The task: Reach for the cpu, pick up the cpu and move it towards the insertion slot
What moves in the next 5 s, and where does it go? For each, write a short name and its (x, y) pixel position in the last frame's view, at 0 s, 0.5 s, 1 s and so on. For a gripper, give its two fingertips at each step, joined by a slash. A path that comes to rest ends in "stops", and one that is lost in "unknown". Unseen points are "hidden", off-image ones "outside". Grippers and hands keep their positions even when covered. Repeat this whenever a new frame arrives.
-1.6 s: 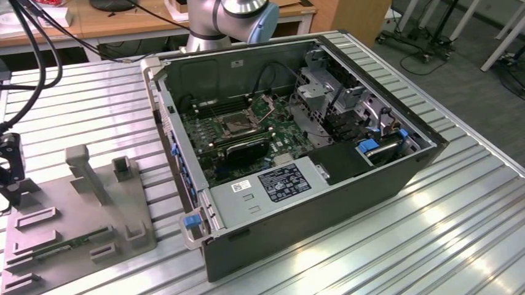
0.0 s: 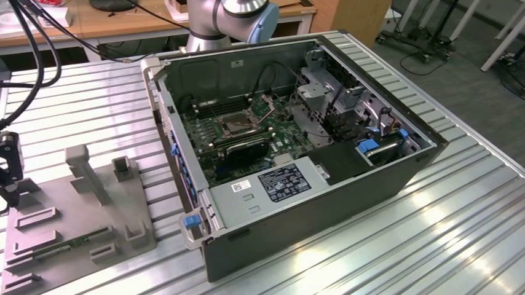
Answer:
gripper: (16, 201)/outside (15, 201)/outside (14, 201)/outside (13, 200)/outside (13, 200)/outside (12, 200)/outside (12, 200)/outside (12, 200)/outside (12, 198)/outside (11, 197)/outside (7, 193)/outside

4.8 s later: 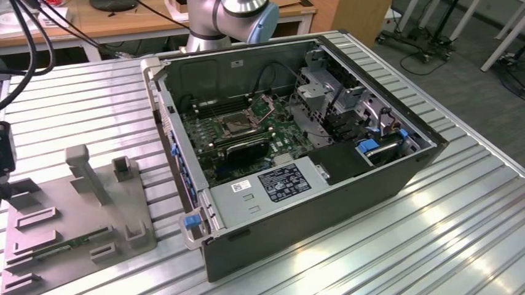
gripper: (9, 194)/outside (6, 192)/outside (3, 189)/outside (0, 187)/outside outside outside outside outside (0, 180)/outside (1, 177)/outside outside

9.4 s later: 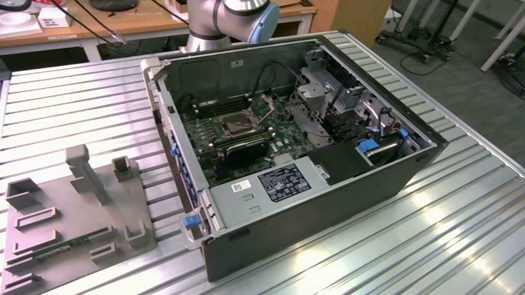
gripper: outside outside outside outside (3, 145)/outside (7, 144)/outside (12, 143)/outside (15, 142)/outside (16, 142)/outside (15, 139)/outside (21, 137)/outside

